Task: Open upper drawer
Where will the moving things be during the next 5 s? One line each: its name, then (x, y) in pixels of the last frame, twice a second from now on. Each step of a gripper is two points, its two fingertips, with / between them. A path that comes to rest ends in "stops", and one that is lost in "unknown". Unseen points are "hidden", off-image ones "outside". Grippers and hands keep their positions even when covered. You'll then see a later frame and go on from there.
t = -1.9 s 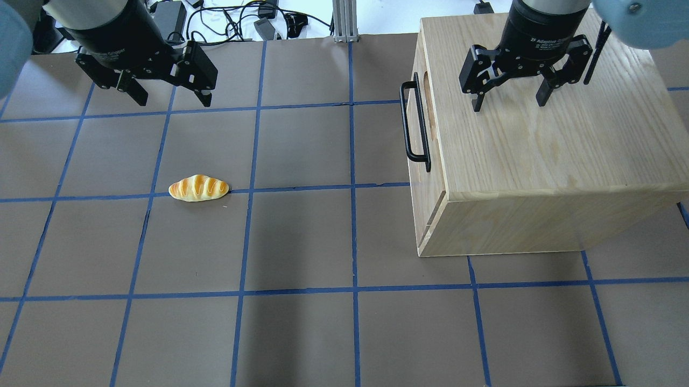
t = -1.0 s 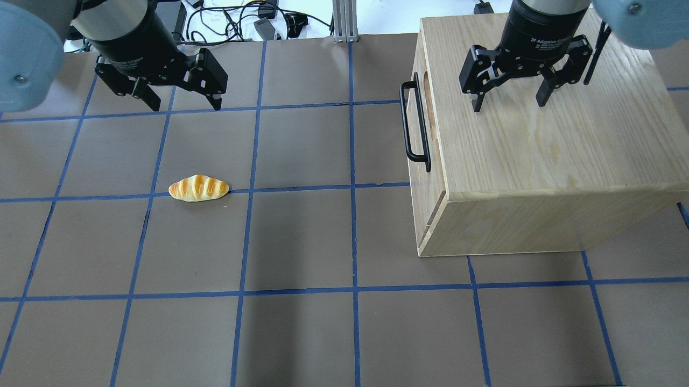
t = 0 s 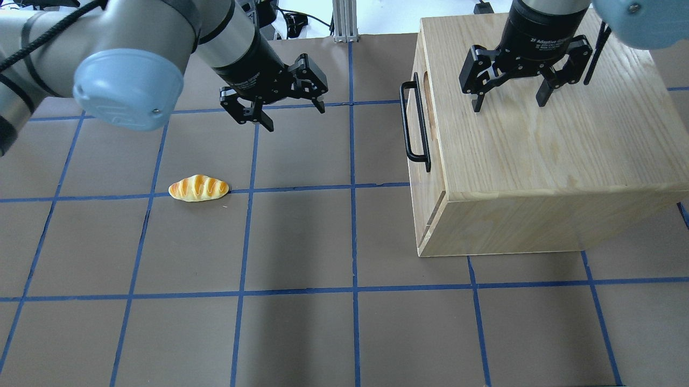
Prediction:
robot's left gripper: (270, 127)/(318, 111) (335, 129)/(377, 105) (369, 138)/(408, 109) (374, 144)/(413, 117) (365, 140)/(406, 119) (353, 131)/(396, 115) (350, 133)/(392, 113) (360, 137)/(400, 113) (363, 142)/(403, 117) (369, 146)/(409, 120) (368, 144)/(408, 121)

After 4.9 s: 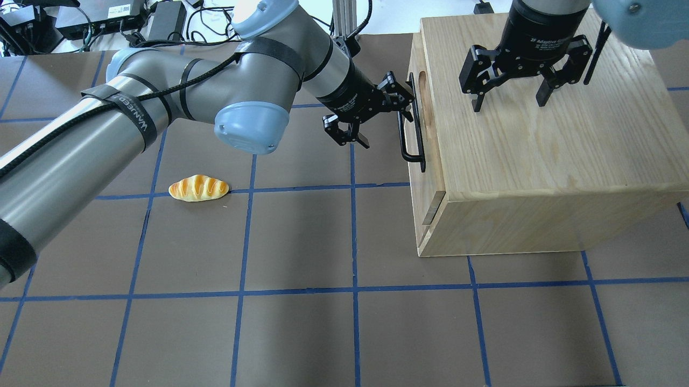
upper wooden drawer with black handle: (515, 126) (511, 126) (508, 126) (497, 126) (486, 127) (478, 127) (473, 127) (466, 127) (460, 128) (456, 128) (449, 128)
robot's left gripper: (369, 145)/(409, 120) (360, 140)/(401, 122) (354, 138)/(396, 124) (346, 139)/(388, 128) (332, 135)/(375, 125) (324, 135)/(366, 126) (321, 134)/(363, 128) (314, 129)/(355, 125) (310, 127)/(350, 123) (307, 128)/(347, 126) (301, 128)/(340, 126)

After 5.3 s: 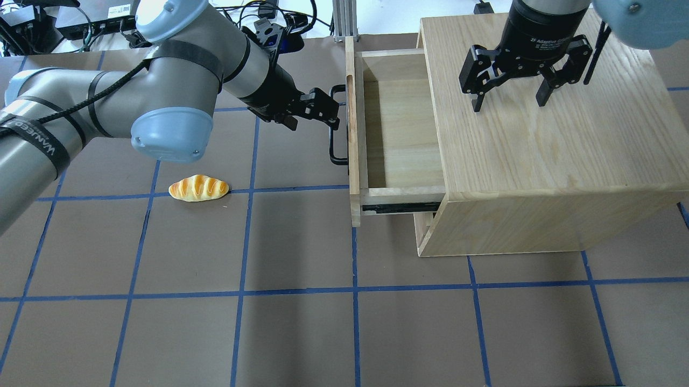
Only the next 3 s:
robot's left gripper: (298, 126)/(336, 126) (287, 122)/(325, 122) (278, 123)/(316, 124) (257, 113)/(298, 113) (165, 109)/(218, 111) (121, 105)/(180, 110) (119, 104)/(180, 107)

